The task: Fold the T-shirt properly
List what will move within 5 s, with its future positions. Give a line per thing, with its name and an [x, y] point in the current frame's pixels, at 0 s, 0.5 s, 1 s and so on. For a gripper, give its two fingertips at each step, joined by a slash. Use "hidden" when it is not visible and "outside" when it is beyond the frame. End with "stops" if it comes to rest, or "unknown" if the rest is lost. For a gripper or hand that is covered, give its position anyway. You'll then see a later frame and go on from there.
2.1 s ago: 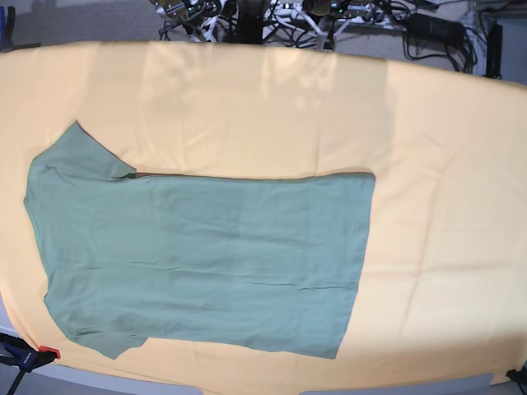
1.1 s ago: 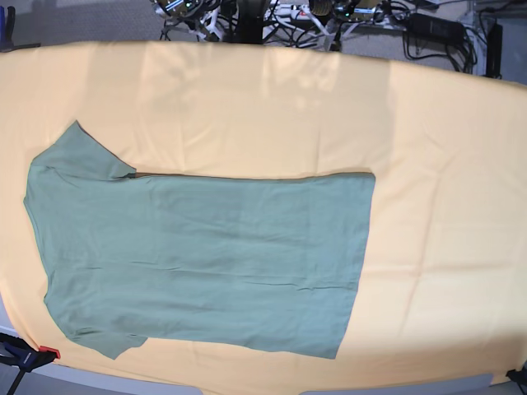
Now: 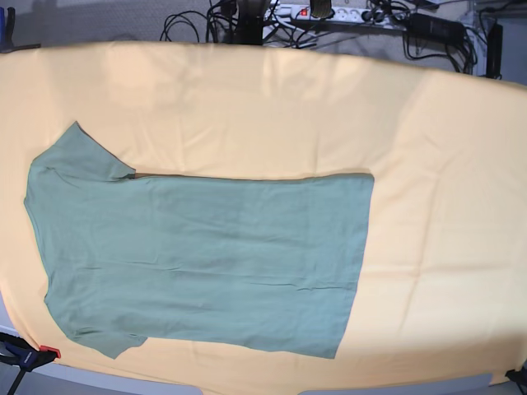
green T-shirt: [192, 253] [192, 253] [192, 253] [192, 253] [191, 255] [190, 256] [189, 257] [189, 257] [188, 248] [191, 205] [198, 167]
robot's left gripper: outside [391, 26]/[390, 26] [402, 119]/[402, 118] [393, 169]/[393, 168] [364, 210]/[359, 185] [344, 209]/[343, 207] [347, 218]/[346, 217] [347, 220]/[346, 218] [341, 215]/[340, 213] [353, 130]/[353, 128] [368, 84]/[368, 83]
robot's right gripper: outside [134, 6]/[133, 7] [99, 106]/[97, 107] [105, 146]/[104, 147] [114, 123]/[99, 132] [104, 127]/[80, 142] [91, 135]/[71, 150] [82, 141]/[81, 142] [73, 136]/[72, 137] [74, 86]/[73, 88] [75, 33]/[73, 34]

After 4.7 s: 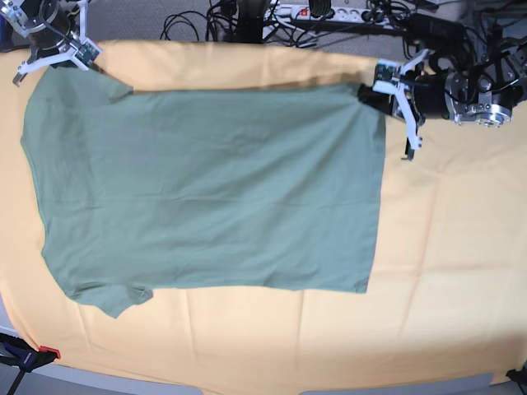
green T-shirt: [195, 187] [199, 154] [198, 157] [196, 171] [198, 182] [199, 186] stops
robot's left gripper: [360, 105]/[361, 103] [368, 78]/[369, 77] [358, 105]/[358, 104] [340, 169]/[340, 168] [348, 193]/[347, 192] [350, 195]/[349, 194] [369, 226]/[356, 200] [384, 193]/[380, 164] [380, 188]/[375, 159] [372, 150]/[375, 121] [380, 161]/[384, 133]
robot's right gripper: [76, 67]/[75, 68] [71, 21]/[70, 23] [72, 66]/[71, 67] [79, 123]/[77, 125] [67, 156]/[66, 157] [61, 165]/[59, 166] [71, 161]/[44, 176] [85, 112]/[65, 138] [56, 97]/[39, 118] [43, 108]/[42, 110] [43, 107]/[42, 109]

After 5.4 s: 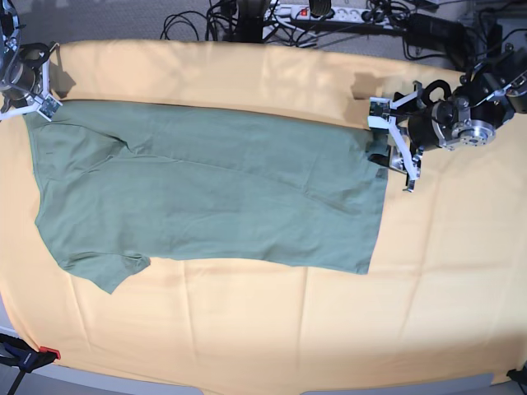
green T-shirt: [199, 187] [197, 188] [197, 188] [196, 169] [195, 145] [196, 132] [197, 129] stops
robot's left gripper: [370, 163]/[373, 135] [373, 160]/[373, 158] [372, 169]/[372, 167] [379, 127]/[379, 125] [383, 110]/[384, 108] [382, 80]/[382, 78] [387, 78]/[387, 76] [388, 92]/[392, 71] [392, 138]/[394, 114] [409, 254]/[399, 235] [443, 265]/[434, 263]
robot's right gripper: [42, 107]/[41, 108] [42, 106]/[41, 108] [42, 112]/[41, 114] [35, 94]/[34, 96] [35, 57]/[34, 58] [34, 51]/[33, 53] [33, 50]/[32, 52] [38, 45]/[26, 70] [29, 75]/[12, 99] [17, 101]/outside [20, 106]/outside

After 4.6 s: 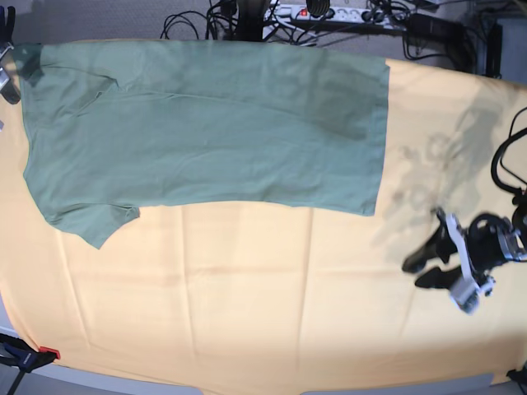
green T-shirt: [197, 128] [197, 128] [197, 128] [197, 128] [197, 128] [197, 128] [198, 128] [201, 137] [204, 154] [206, 185] [206, 196]
robot's left gripper: [417, 281]/[405, 265] [438, 255]/[429, 254] [384, 215]/[376, 214] [347, 210]/[341, 209] [353, 216]/[353, 216] [354, 214]/[353, 213] [354, 214]/[353, 213] [354, 214]/[354, 213] [365, 256]/[365, 255] [372, 293]/[371, 293] [358, 271]/[358, 270]
robot's right gripper: [17, 101]/outside [19, 106]/outside [20, 107]/[0, 131] [21, 108]/[1, 132] [22, 140]/outside [45, 195]/[23, 200] [44, 232]/[32, 224] [64, 227]/[54, 220] [53, 246]/[52, 245] [60, 287]/[58, 287] [70, 263]/[68, 262]

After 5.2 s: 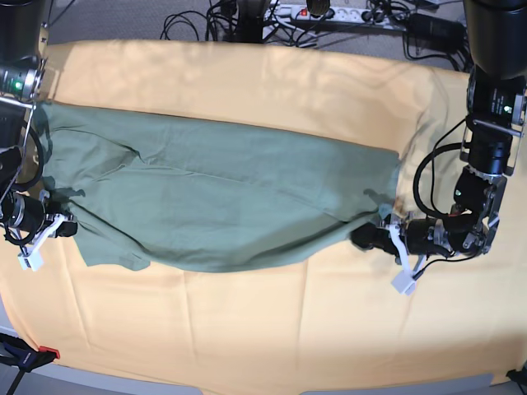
green T-shirt: [205, 192] [203, 177] [203, 171] stops
robot's left gripper: [356, 243]/[356, 243] [379, 239]/[379, 239] [378, 218]/[377, 218] [379, 222]/[379, 222] [375, 226]/[374, 226] [389, 220]/[380, 215] [399, 217]/[390, 213] [398, 218]/[389, 213] [402, 226]/[393, 221] [422, 237]/[413, 233] [476, 277]/[466, 275]
robot's right gripper: [78, 240]/[76, 240] [63, 231]/[61, 232] [62, 224]/[60, 224] [60, 229]/[58, 229] [61, 227]/[51, 228] [83, 247]/[62, 250] [104, 236]/[82, 237] [96, 238]/[95, 238] [111, 197]/[109, 198] [106, 164]/[100, 167] [82, 195]/[79, 197]

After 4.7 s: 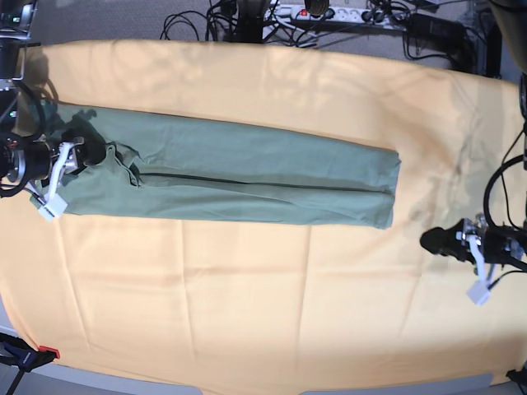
green T-shirt: [203, 170] [203, 170] [203, 170] [203, 170] [203, 170] [203, 170] [200, 170] [197, 172] [186, 171] [163, 168] [158, 166]
robot's left gripper: [433, 248]/[424, 245] [500, 291]/[492, 291] [479, 225]/[472, 227] [414, 206]/[407, 207] [381, 193]/[373, 192] [359, 189]/[352, 187] [356, 203]/[355, 203] [349, 226]/[348, 226] [319, 221]/[318, 220] [247, 219]/[246, 218] [227, 199]/[223, 193]
robot's right gripper: [104, 161]/[89, 171] [81, 203]/[80, 203] [97, 177]/[96, 177] [97, 168]/[96, 168] stops

